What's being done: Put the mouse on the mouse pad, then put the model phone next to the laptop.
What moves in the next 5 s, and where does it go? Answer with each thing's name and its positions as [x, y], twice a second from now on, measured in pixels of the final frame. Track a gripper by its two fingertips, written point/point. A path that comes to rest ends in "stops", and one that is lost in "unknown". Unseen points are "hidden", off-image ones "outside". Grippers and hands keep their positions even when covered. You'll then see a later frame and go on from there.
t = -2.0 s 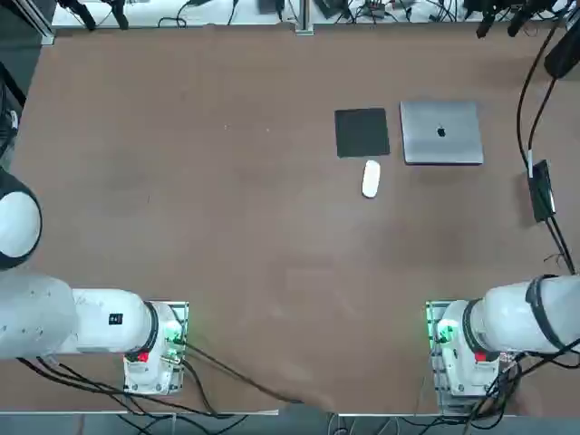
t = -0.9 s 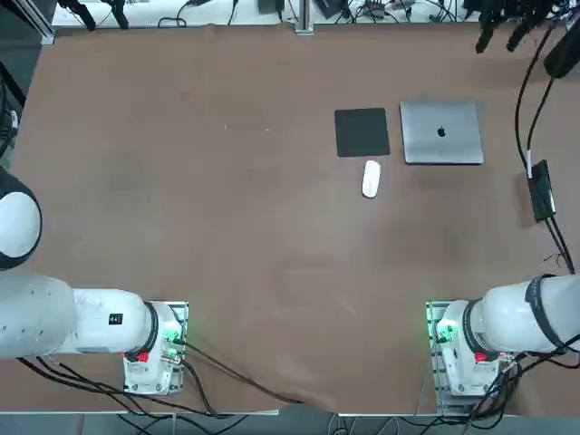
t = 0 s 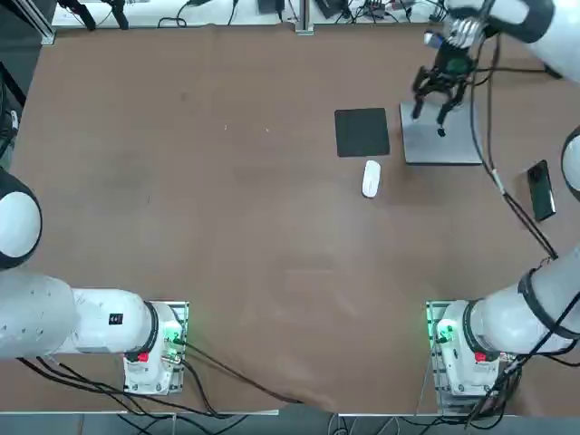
right gripper: [414, 118]/[440, 123] [372, 137]/[393, 149] [366, 152]/[388, 164] [361, 168]/[382, 179] [356, 178]/[379, 188] [358, 177]/[381, 187] stops

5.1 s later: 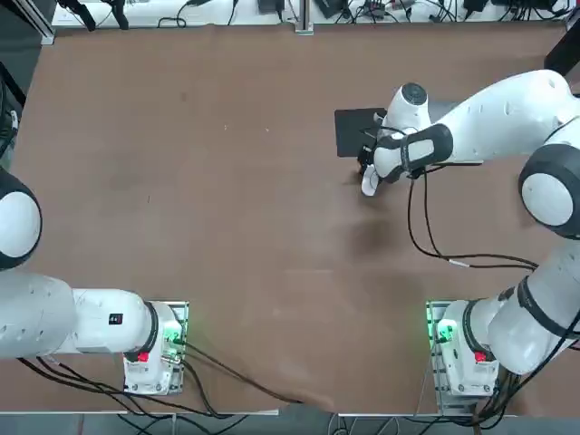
white computer mouse: [371, 178] [379, 148] [377, 131] [372, 123] [369, 124] [365, 123] stops
right gripper: [361, 175]/[381, 184] [369, 145]/[389, 151] [367, 128]/[387, 132] [362, 118]/[383, 121] [358, 119]/[379, 122] [356, 118]/[376, 120] [354, 115]/[374, 117] [376, 98]/[398, 100] [421, 67]/[446, 69] [467, 35]/[495, 38] [501, 40]/[531, 43]

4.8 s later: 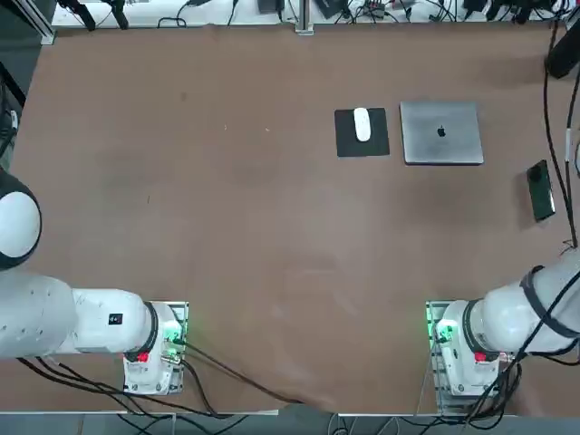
dark green model phone: [541, 190] [541, 190] [541, 190] [541, 190] [541, 190] [542, 190] [545, 190] [532, 158] [520, 127] [512, 118] [505, 117]
right gripper: [489, 19]/[519, 23] [512, 60]/[542, 63] [534, 102]/[565, 104] [545, 159]/[576, 157] [539, 171]/[570, 176] [536, 180]/[562, 188] [536, 188]/[553, 193] [526, 157]/[540, 161] [516, 126]/[528, 129] [508, 118]/[518, 122] [502, 118]/[510, 123]

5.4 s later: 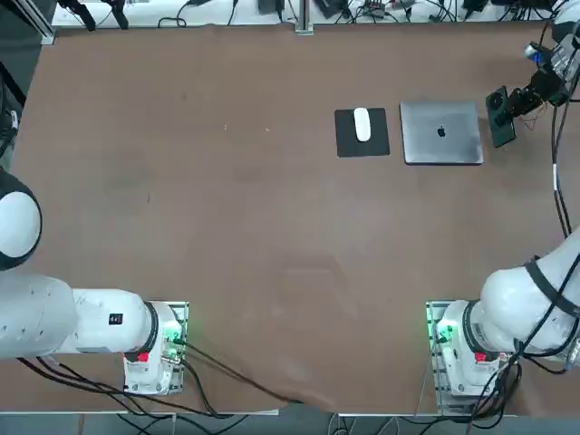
dark green model phone: [500, 117] [497, 116] [494, 116] [490, 115] [488, 121] [488, 123] [490, 123] [491, 125] [492, 127] stops
right gripper: [497, 119]/[503, 124] [493, 119]/[500, 124] [490, 119]/[496, 124] [487, 119]/[493, 123] [485, 124]/[491, 128] [485, 126]/[492, 130] [486, 127]/[493, 130] [488, 128]/[494, 131] [488, 124]/[496, 130] [513, 122]/[528, 126] [504, 77]/[526, 81]

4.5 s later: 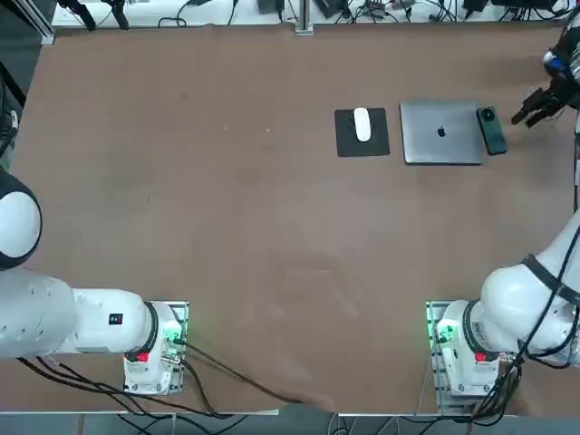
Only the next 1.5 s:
right gripper: [513, 122]/[528, 126] [504, 77]/[526, 81] [494, 42]/[522, 45] [483, 42]/[517, 39]

